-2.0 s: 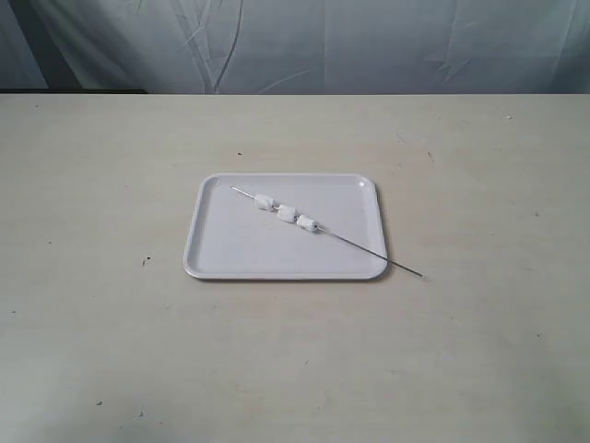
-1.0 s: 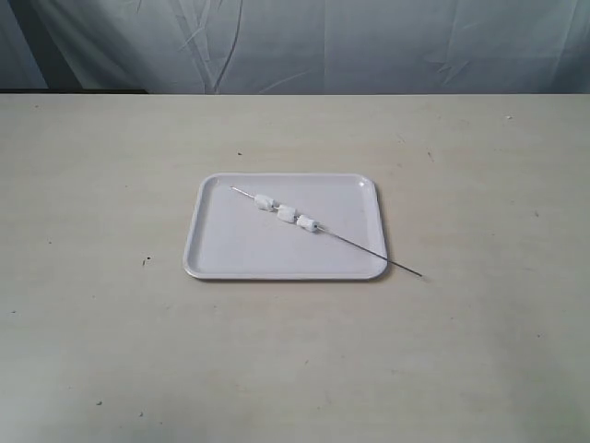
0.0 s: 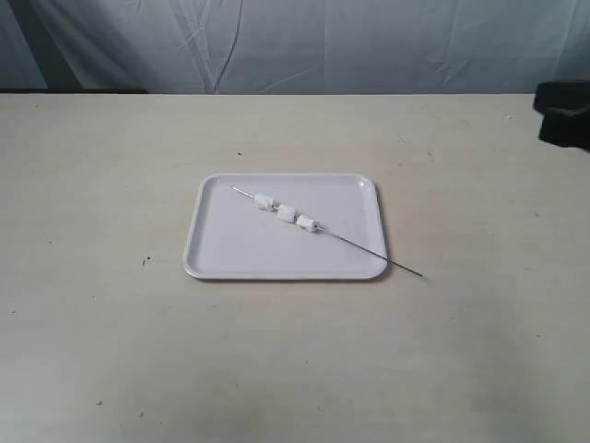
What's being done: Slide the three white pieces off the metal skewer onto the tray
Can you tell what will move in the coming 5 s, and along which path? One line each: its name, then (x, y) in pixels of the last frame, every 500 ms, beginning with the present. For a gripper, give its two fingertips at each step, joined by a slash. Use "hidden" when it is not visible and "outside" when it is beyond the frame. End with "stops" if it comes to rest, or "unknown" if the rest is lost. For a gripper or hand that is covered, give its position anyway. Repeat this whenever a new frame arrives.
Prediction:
soft white piece: (265, 202) (265, 202) (265, 202) (265, 202) (265, 202) (265, 202) (265, 202) (265, 202) (265, 202) (265, 202) (275, 193)
soft white piece: (287, 213) (287, 213) (287, 213) (287, 213) (287, 213) (287, 213) (287, 213) (287, 213) (287, 213) (287, 213) (296, 205)
robot's left gripper: outside outside outside (65, 300)/(65, 300) (57, 267)/(58, 267) (103, 250)/(113, 252) (132, 242)/(151, 244) (138, 236)/(164, 238) (139, 235)/(164, 237) (139, 235)/(164, 237) (151, 214)/(175, 207)
robot's right gripper: (540, 89)/(540, 89) (527, 137)/(527, 137) (574, 175)/(574, 175) (471, 246)/(471, 246) (536, 289)/(537, 289) (393, 241)/(399, 237) (360, 271)/(370, 255) (340, 248)/(350, 232) (330, 246)/(347, 224) (337, 255)/(344, 244) (345, 237)/(346, 236)

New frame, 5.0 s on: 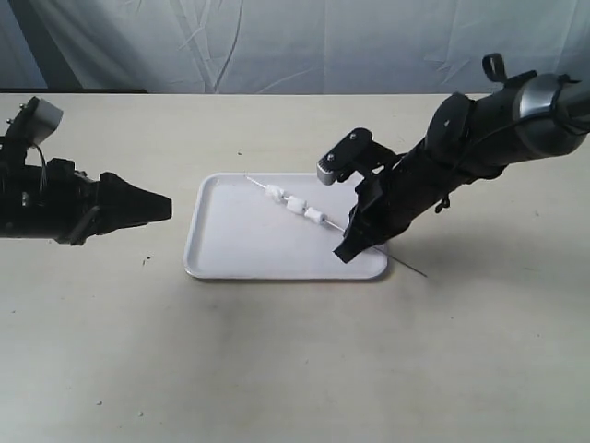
thin metal skewer: (336, 226) (318, 159) (343, 197) (318, 221) (293, 244) (275, 258) (272, 259) (261, 249) (263, 245) (253, 246) (243, 246)
soft white piece: (275, 193) (265, 99) (295, 126) (273, 142) (250, 158) (236, 167) (234, 169) (231, 160) (235, 161) (224, 162) (212, 163)
soft white piece: (296, 205) (283, 119) (311, 148) (287, 166) (264, 184) (247, 195) (244, 196) (240, 188) (244, 188) (232, 188) (221, 189)
soft white piece: (315, 216) (300, 138) (324, 170) (300, 190) (276, 210) (259, 222) (256, 223) (248, 214) (252, 212) (240, 212) (229, 212)
robot's left gripper: (151, 214)/(175, 207) (180, 181)/(189, 171) (182, 171)/(193, 155) (219, 203)/(234, 188) (212, 183)/(231, 168) (209, 182)/(229, 164) (223, 192)/(243, 172) (213, 179)/(235, 162) (207, 180)/(231, 163) (212, 178)/(230, 165) (217, 177)/(230, 166)
robot's right gripper: (345, 237)/(346, 236) (321, 173)/(322, 172) (340, 213)/(341, 213) (281, 227)/(282, 227) (291, 268)/(293, 268) (271, 276)/(273, 276) (262, 286)/(264, 286) (254, 249)/(255, 249) (251, 276)/(253, 276) (245, 281)/(247, 281) (234, 263)/(235, 263)

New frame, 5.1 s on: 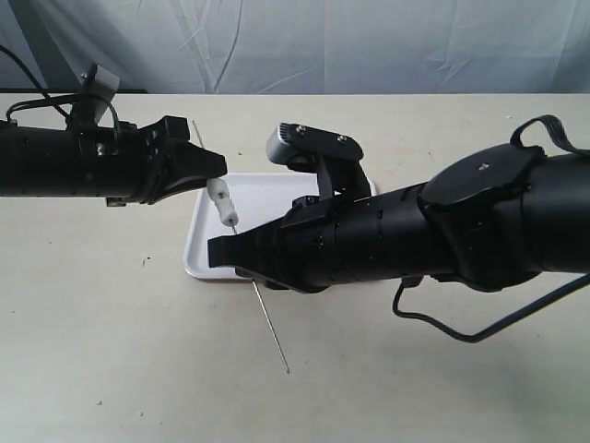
thin metal skewer: (241, 246) (241, 249) (244, 276) (237, 324) (347, 333) (335, 263) (342, 217) (333, 217) (318, 225) (305, 229) (308, 239)
soft white piece: (209, 163) (209, 164) hidden hidden hidden (254, 261) (249, 259) stops
soft white piece: (218, 189) (218, 191) (220, 214) (208, 266) (305, 278) (310, 204) (331, 161) (323, 159) (307, 167) (295, 172) (297, 177)
soft white piece: (227, 212) (226, 215) (229, 239) (222, 292) (322, 302) (320, 229) (335, 186) (327, 185) (311, 193) (299, 197) (299, 205)
robot's left gripper: (217, 177)/(230, 166) (218, 175)/(228, 168) (214, 177)/(224, 169) (195, 172)/(206, 165) (218, 186)/(232, 178) (269, 201)/(285, 185) (292, 186)/(300, 172) (286, 187)/(300, 167) (288, 186)/(301, 167) (295, 185)/(304, 173) (298, 191)/(307, 181)
robot's right gripper: (232, 265)/(234, 264) (231, 268)/(233, 268) (232, 284)/(234, 284) (232, 353)/(233, 353) (342, 365)/(344, 365) (334, 289)/(336, 289) (342, 230)/(343, 230) (323, 243)/(325, 243) (307, 251)/(308, 251) (298, 251)/(300, 251) (301, 257)/(303, 257)

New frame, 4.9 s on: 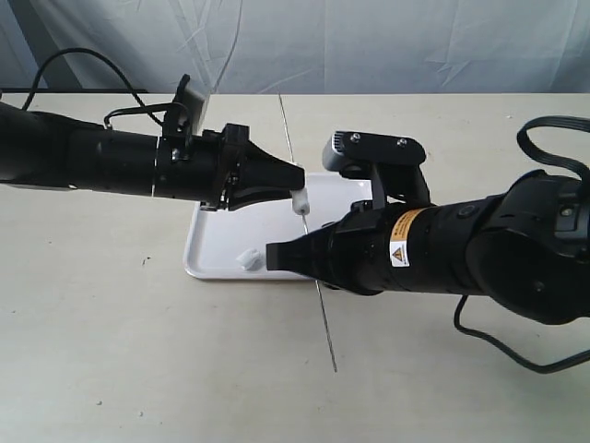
thin metal skewer: (308, 233) (306, 263) (324, 305) (329, 311) (327, 314) (318, 314) (313, 311) (323, 330) (317, 310) (285, 245) (286, 223)
soft white piece: (297, 177) hidden hidden (285, 187) (280, 187) (273, 185) (268, 184) (259, 181) hidden hidden hidden
soft white piece: (301, 200) (293, 224) (305, 258) (312, 266) (310, 269) (301, 267) (294, 263) (306, 291) (302, 271) (278, 215) (282, 205)
robot's left gripper: (300, 190)/(308, 181) (290, 192)/(299, 183) (272, 181)/(283, 173) (259, 161)/(271, 152) (278, 187)/(300, 173) (271, 187)/(288, 177) (277, 191)/(295, 181) (275, 186)/(284, 181) (270, 201)/(297, 188) (283, 213)/(309, 199) (295, 212)/(311, 203)
robot's right gripper: (301, 257)/(303, 257) (297, 284)/(298, 284) (318, 320)/(320, 320) (336, 343)/(338, 343) (319, 322)/(321, 322) (317, 326)/(319, 326) (301, 323)/(303, 323) (311, 343)/(313, 342) (318, 329)/(320, 329) (276, 255)/(278, 255) (275, 252)/(276, 252)

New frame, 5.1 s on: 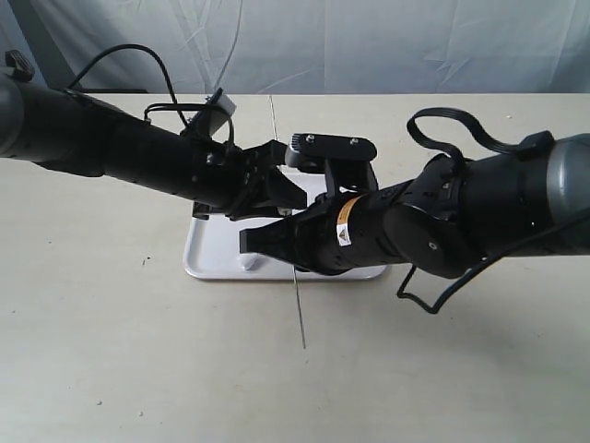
thin metal skewer: (288, 221) (288, 219) (288, 216) (289, 217) (289, 222) (294, 256) (300, 297) (323, 302) (358, 283) (362, 240) (344, 238)
soft white piece: (285, 205) hidden hidden hidden (285, 204) hidden hidden hidden (271, 224) stops
robot's left gripper: (296, 212)/(312, 203) (298, 213)/(313, 204) (299, 213)/(312, 205) (299, 214)/(312, 207) (298, 213)/(311, 206) (292, 204)/(304, 197) (282, 198)/(292, 193) (256, 185)/(267, 181) (250, 191)/(277, 181) (244, 224)/(244, 224) (216, 187)/(216, 187)
robot's right gripper: (282, 250)/(283, 250) (283, 248)/(284, 248) (281, 246)/(283, 246) (281, 244)/(282, 244) (282, 246)/(284, 246) (283, 269)/(284, 268) (285, 314)/(287, 314) (334, 376)/(336, 375) (373, 337)/(374, 336) (362, 259)/(363, 259) (337, 259)/(341, 257)

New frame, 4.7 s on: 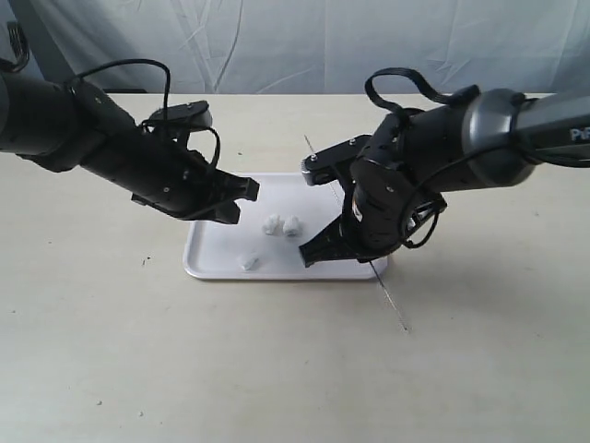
thin metal skewer: (355, 233) (337, 242) stops
robot's left gripper: (237, 217)/(238, 217) (190, 182)/(190, 182) (123, 181)/(123, 181) (18, 178)/(19, 179) (5, 221)/(5, 221) (7, 228)/(7, 229) outside outside outside outside outside
robot's right gripper: (354, 256)/(355, 256) (331, 263)/(345, 256) (326, 208)/(344, 200) (407, 161)/(430, 148) (545, 105)/(573, 91) (551, 115)/(577, 106) outside outside outside outside outside

